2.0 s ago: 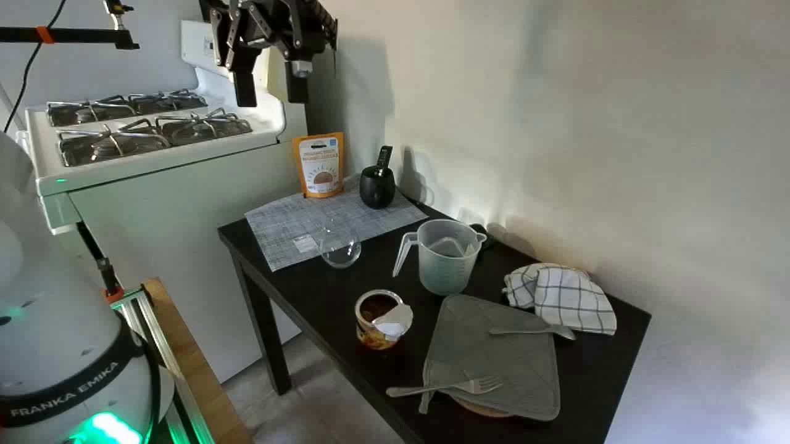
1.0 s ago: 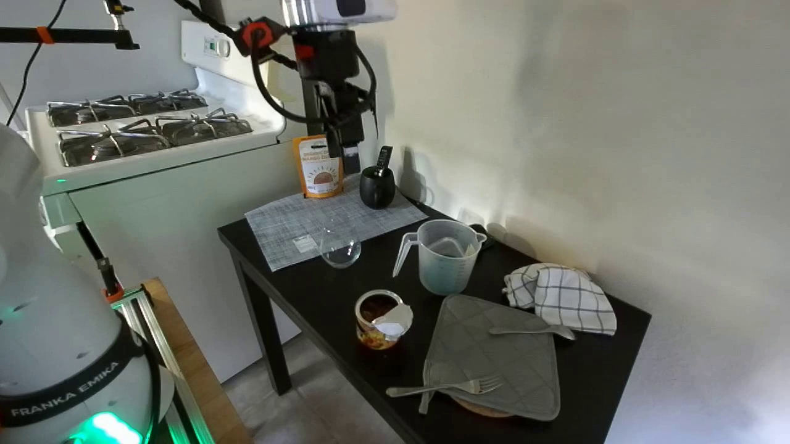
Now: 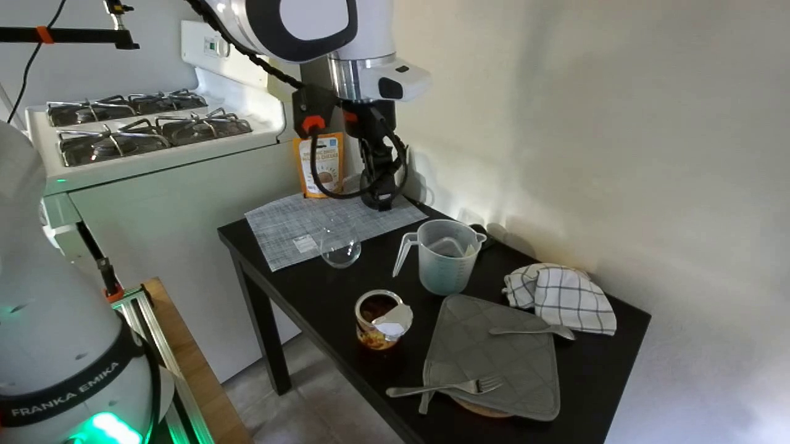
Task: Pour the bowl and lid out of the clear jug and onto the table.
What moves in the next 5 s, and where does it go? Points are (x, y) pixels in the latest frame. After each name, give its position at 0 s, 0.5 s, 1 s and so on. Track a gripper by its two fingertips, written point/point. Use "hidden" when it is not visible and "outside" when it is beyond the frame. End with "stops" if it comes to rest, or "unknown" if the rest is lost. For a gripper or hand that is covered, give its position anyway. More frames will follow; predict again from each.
gripper: (386, 209)/(374, 184) (401, 227)/(386, 198) (398, 245)/(385, 214) (406, 258)/(394, 227) (419, 258)/(404, 229) (414, 255)/(402, 230) (413, 256)/(405, 237) (415, 252)/(411, 244) (419, 252)/(419, 252) (425, 246)/(425, 246) (420, 251)/(420, 251)

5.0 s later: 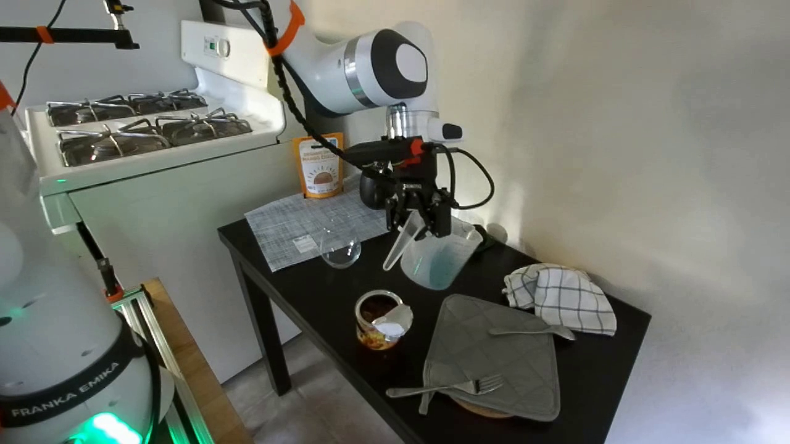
clear plastic jug: (438, 250) (444, 253) (452, 232) (451, 210) (432, 175) (411, 156) (390, 136) (390, 134) (396, 144) (412, 179) (432, 218)
small clear bowl: (438, 250) (443, 253) (451, 236) (457, 222) hidden hidden (416, 227) stops
round green lid: (443, 268) (444, 271) (456, 245) (454, 228) hidden hidden hidden (395, 256) (403, 274) (405, 281) (405, 282)
gripper: (420, 251)/(420, 251) (424, 258)/(424, 258) (425, 233)/(425, 233) (423, 209)/(423, 209) (407, 173)/(407, 173) (384, 145)/(384, 145) (363, 132)/(363, 132) (371, 140)/(371, 140) (375, 152)/(375, 152) (387, 175)/(387, 175) (414, 221)/(414, 221)

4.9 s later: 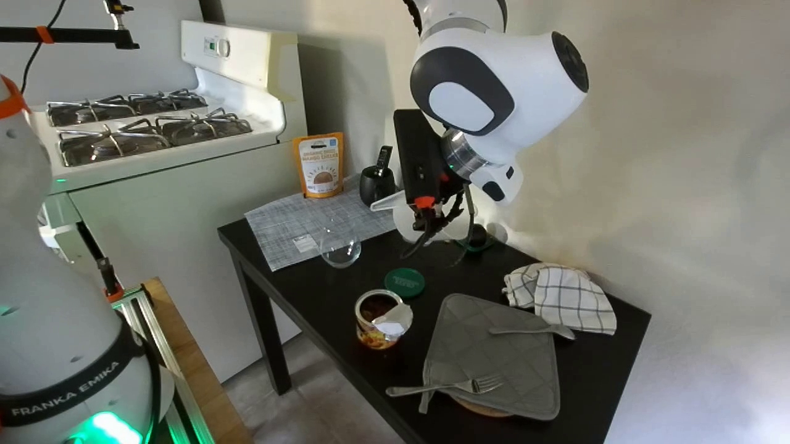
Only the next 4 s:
clear plastic jug: (427, 212) (446, 234) (464, 253) (472, 257) (464, 252) (462, 251) (471, 253) (473, 256) (477, 258)
gripper: (405, 210)/(405, 210) (431, 235)/(431, 235) (432, 250)/(432, 250) (441, 255)/(441, 255) (434, 247)/(434, 247) (429, 251)/(429, 251) (442, 255)/(442, 255) (442, 255)/(442, 255) (444, 258)/(440, 247)

